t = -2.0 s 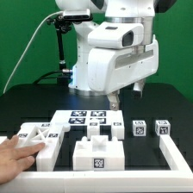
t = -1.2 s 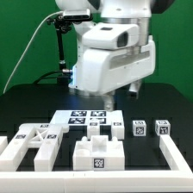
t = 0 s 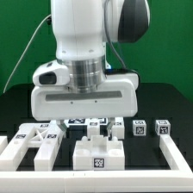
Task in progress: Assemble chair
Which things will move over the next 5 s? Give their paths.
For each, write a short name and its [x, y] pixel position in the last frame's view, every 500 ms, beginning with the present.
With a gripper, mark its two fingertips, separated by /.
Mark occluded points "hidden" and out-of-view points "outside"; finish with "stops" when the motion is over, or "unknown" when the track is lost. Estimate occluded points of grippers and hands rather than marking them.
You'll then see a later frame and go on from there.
white chair seat: [99, 154] [99, 154] [106, 154] [111, 155] [117, 156] [141, 161] [144, 161] [146, 162] stops
gripper: [70, 137]/[102, 135] [70, 151]/[101, 149] [79, 150]/[92, 150] [85, 150]/[86, 150] [89, 152]/[90, 152] [114, 162]/[115, 161] [120, 162]/[121, 162] [110, 163]/[132, 161] [104, 163]/[138, 161] [97, 139]/[130, 137] [101, 128]/[133, 126]

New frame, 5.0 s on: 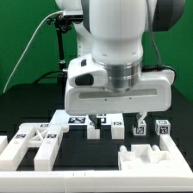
white chair leg: [118, 129] [118, 129] [118, 129] [118, 129] [118, 129] [120, 127] [123, 120] [131, 111] [153, 109] [160, 116] [167, 135]
gripper: [101, 128]/[133, 126] [103, 121]/[132, 120] [103, 121]/[131, 120] [109, 127]/[136, 126] [110, 128]/[133, 128] [116, 128]/[127, 128] [119, 118]/[131, 117] [126, 104]/[140, 103] [151, 99]/[166, 96] [152, 103]/[168, 100] [157, 116]/[174, 113]

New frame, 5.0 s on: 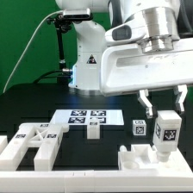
white chair leg: [167, 135] [165, 141] [172, 141] [172, 145] [170, 149] [169, 149] stops
gripper: [157, 116]/[174, 113] [156, 123]/[172, 121] [163, 122]/[179, 120] [162, 128]/[177, 126] [160, 133]/[176, 131] [154, 134]/[182, 130] [151, 134]/[185, 130] [145, 145]/[181, 140] [146, 142]/[182, 136] [155, 141]/[178, 138] [161, 139]/[177, 141]

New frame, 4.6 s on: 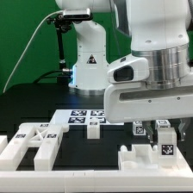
gripper: [158, 140]/[175, 139] [163, 139]/[177, 142] [164, 138]/[175, 145] [155, 141]/[191, 142] [154, 143]/[185, 140] [161, 141]/[177, 142] [172, 140]/[181, 145] [153, 140]/[187, 144] [149, 143]/[187, 141] [161, 143]/[183, 141] [162, 140]/[177, 143]

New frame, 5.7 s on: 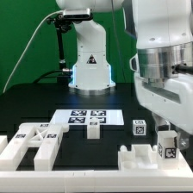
white chair seat: [146, 161] [146, 161] [146, 161] [147, 161] [147, 161] [144, 158] [142, 158] stops
white chair leg: [169, 151] [169, 151] [169, 151] [168, 151] [169, 151] [168, 150] [164, 150] [161, 150] stops
gripper: [166, 136]/[179, 144] [152, 140]/[188, 143] [155, 144]/[191, 143] [161, 142]/[178, 144] [166, 140]/[176, 145] [171, 140]/[173, 146] [171, 138]/[172, 148] [163, 110]/[167, 118] [163, 112]/[168, 121] [130, 108]/[146, 113] [124, 112]/[151, 113]

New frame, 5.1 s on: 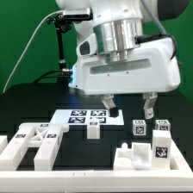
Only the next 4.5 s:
white chair leg: [93, 129] [93, 129] [93, 129] [93, 129] [93, 129] [93, 129] [93, 129] [94, 129] [96, 126] [103, 116]
gripper: [117, 116]/[145, 116] [95, 120]/[126, 120] [90, 123]/[121, 122] [84, 120]/[113, 118] [82, 121]/[109, 119] [82, 126]/[109, 124] [82, 125]/[108, 124] [84, 126]/[105, 125] [89, 126]/[100, 125] [98, 107]/[111, 106]

